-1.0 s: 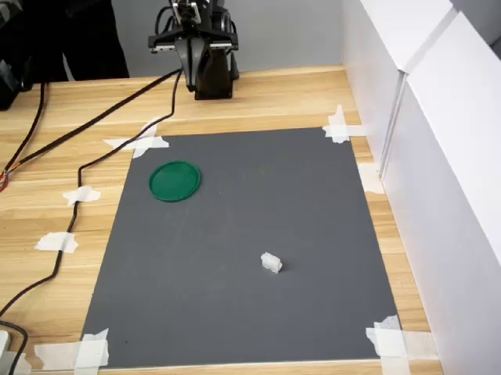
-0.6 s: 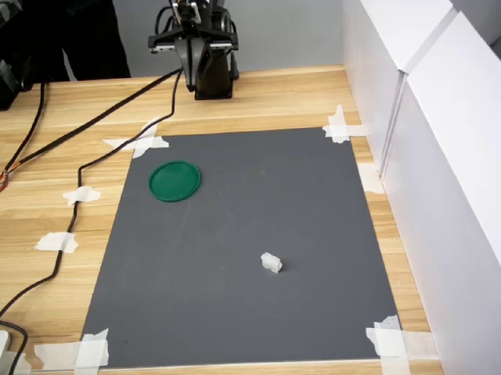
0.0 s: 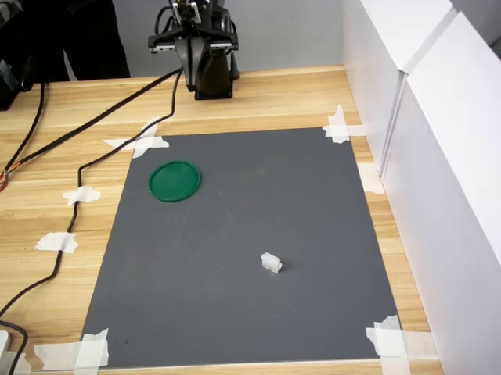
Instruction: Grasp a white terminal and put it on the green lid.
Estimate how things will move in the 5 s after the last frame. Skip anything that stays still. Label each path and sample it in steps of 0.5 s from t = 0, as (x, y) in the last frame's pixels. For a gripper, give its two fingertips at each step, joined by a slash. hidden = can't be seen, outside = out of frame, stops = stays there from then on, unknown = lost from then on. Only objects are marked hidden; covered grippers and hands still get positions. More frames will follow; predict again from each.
gripper: (194, 92)/(194, 92) (194, 92)/(194, 92) (195, 93)/(195, 93) (187, 75)/(187, 75) (172, 83)/(172, 83) (183, 121)/(183, 121) (206, 140)/(178, 147) (236, 171)/(184, 185) (284, 240)/(233, 255) (295, 250)/(247, 265) (293, 255)/(250, 269)

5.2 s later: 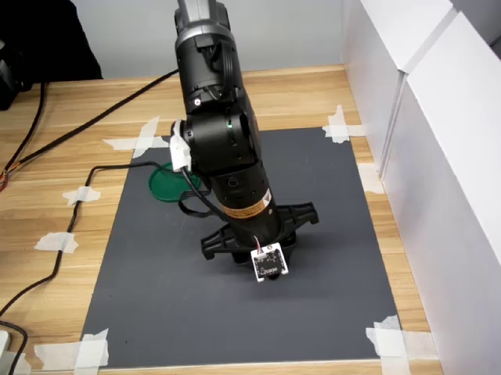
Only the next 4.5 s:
white terminal: hidden hidden hidden (173, 148) (163, 159) (168, 171) (165, 176) (163, 179) (160, 183) (158, 185)
gripper: (286, 258)/(258, 267) (277, 250)/(260, 256) (245, 170)/(231, 176) (176, 149)/(170, 151) (167, 163)/(161, 165) (172, 174)/(165, 176) (177, 173)/(159, 178) (174, 162)/(141, 168) (152, 81)/(151, 81) (183, 87)/(183, 87)

